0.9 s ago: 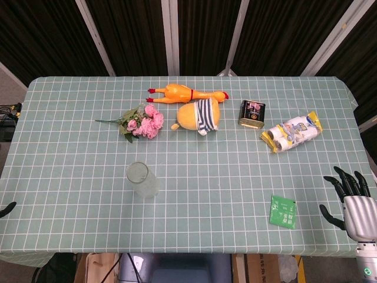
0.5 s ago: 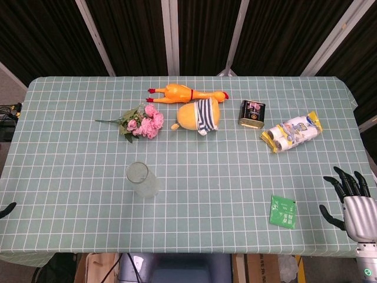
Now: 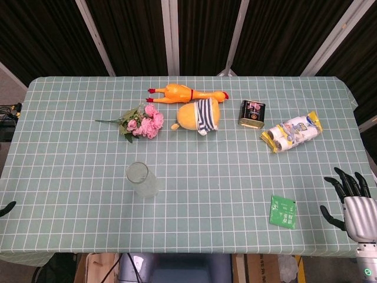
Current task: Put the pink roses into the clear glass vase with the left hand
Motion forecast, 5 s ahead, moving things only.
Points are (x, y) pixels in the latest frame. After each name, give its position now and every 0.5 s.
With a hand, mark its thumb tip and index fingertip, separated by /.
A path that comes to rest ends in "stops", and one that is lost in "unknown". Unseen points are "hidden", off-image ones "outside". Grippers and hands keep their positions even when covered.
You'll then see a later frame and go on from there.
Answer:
pink rose bouquet: (138, 123) (138, 123) (138, 123) (138, 123) (138, 123) (138, 123) (138, 123) (138, 124) (135, 125) (120, 105) (88, 88)
left robot hand: (15, 202)/(0, 167) (31, 181)/(24, 140) (52, 157)/(52, 114) (80, 144)/(84, 104) (104, 141)/(109, 104) (120, 141)/(126, 105) (130, 140)/(135, 105) (132, 134)/(137, 109) (133, 126)/(137, 112) (115, 112)/(118, 92) (77, 105)/(75, 71)
right robot hand: (321, 206)/(325, 177) (323, 205)/(327, 177) (326, 204)/(329, 177) (330, 203)/(334, 176) (331, 202)/(336, 175) (331, 202)/(335, 175) (330, 202)/(336, 176) (330, 203)/(336, 176) (330, 203)/(336, 176) (329, 203)/(335, 176) (327, 203)/(332, 176)

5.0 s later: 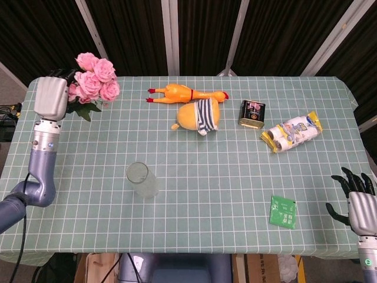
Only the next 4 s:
pink rose bouquet: (88, 88) (72, 93) (76, 106) (103, 122) (120, 129) (135, 140) (154, 169) (140, 175) (140, 175)
left robot hand: (77, 105)/(75, 71) (68, 118)/(63, 89) (80, 134)/(71, 109) (110, 149)/(100, 123) (125, 154)/(116, 129) (132, 161)/(125, 134) (134, 177)/(155, 140) (115, 180)/(131, 136) (68, 184)/(67, 139)
right robot hand: (327, 203)/(332, 176) (325, 203)/(329, 176) (326, 204)/(330, 176) (328, 204)/(333, 176) (330, 203)/(336, 176) (332, 203)/(338, 176) (333, 203)/(339, 176) (333, 203)/(339, 176) (330, 204)/(334, 176)

